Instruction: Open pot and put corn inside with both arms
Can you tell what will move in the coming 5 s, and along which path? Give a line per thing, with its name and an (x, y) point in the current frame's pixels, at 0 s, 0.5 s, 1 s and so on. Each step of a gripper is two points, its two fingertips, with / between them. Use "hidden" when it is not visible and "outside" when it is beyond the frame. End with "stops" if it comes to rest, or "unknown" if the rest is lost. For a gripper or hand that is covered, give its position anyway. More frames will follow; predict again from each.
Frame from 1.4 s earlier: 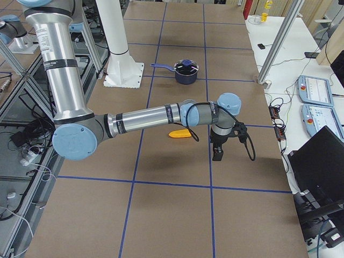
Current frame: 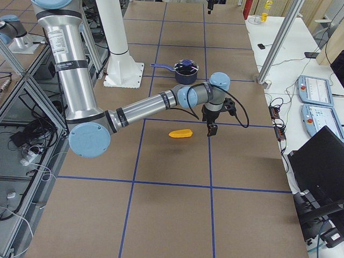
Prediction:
robot's left gripper: (210, 10)/(208, 14) (213, 21)/(210, 25) (209, 34)/(206, 40) (199, 44)/(197, 50) (192, 49)/(189, 56) (188, 52)/(185, 59) (186, 54)/(184, 61) (187, 57)/(185, 64) stops
robot's right gripper: (204, 122)/(209, 135) (201, 118)/(207, 131) (197, 116)/(201, 128) (192, 118)/(196, 130) (188, 121)/(191, 133) (185, 123)/(188, 135) (181, 126)/(184, 137) (179, 127)/(182, 138) (179, 130)/(181, 137) stops

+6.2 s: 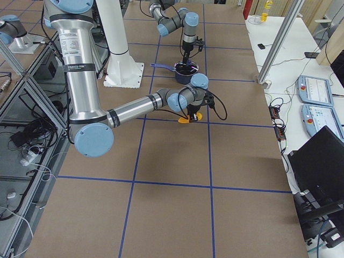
yellow corn cob: (190, 118) (194, 110) (196, 99) (194, 84) (187, 73) (181, 61) (184, 68) (186, 73) stops
glass lid with blue knob: (186, 66) (187, 63) (191, 58) (198, 47) (201, 40) (204, 33) (203, 36) (202, 38) (201, 39) (200, 40) (198, 40)
robot's left gripper: (186, 62)/(184, 67) (185, 62)/(184, 67) (191, 56)/(190, 60) (199, 42)/(198, 45) (204, 30)/(202, 33) (203, 29)/(201, 32) (203, 32)/(200, 35) (202, 33)/(199, 36) (201, 35)/(199, 37) (200, 36)/(197, 38) (198, 35)/(196, 37)
robot's right gripper: (189, 116)/(191, 122) (191, 111)/(193, 116) (196, 96)/(198, 102) (192, 81)/(194, 86) (184, 65)/(185, 70) (180, 59)/(181, 63) (179, 60)/(180, 64) (179, 57)/(182, 65) (179, 58)/(182, 67) stops

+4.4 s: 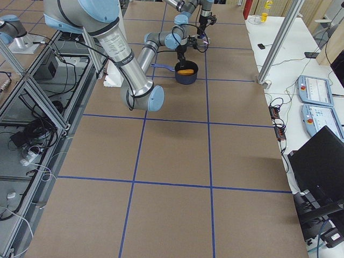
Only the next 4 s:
robot's left gripper: (200, 36)/(197, 38) (199, 35)/(196, 37) (197, 33)/(194, 36) (198, 32)/(194, 35) (203, 24)/(199, 28) (207, 9)/(204, 13) outside/(201, 2) stops
robot's right gripper: (179, 59)/(182, 68) (179, 60)/(182, 69) (179, 60)/(182, 69) (180, 61)/(183, 69) (195, 71)/(199, 80) (210, 90)/(214, 100) (223, 110)/(227, 121) (221, 135)/(223, 150) (207, 148)/(208, 165)

